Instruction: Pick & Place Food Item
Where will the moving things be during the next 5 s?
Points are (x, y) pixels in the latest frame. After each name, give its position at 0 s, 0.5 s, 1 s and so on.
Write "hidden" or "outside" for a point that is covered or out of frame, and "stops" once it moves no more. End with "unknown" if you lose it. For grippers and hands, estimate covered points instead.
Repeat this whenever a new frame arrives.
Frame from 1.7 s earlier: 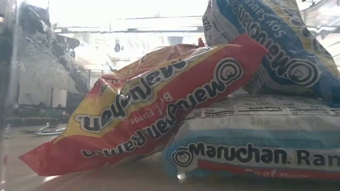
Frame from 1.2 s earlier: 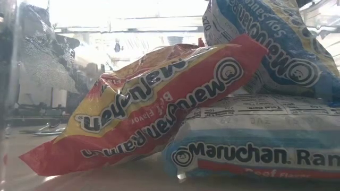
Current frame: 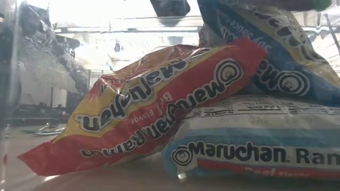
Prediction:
pink ramen packet: (276, 2) (194, 50) (178, 91) stops

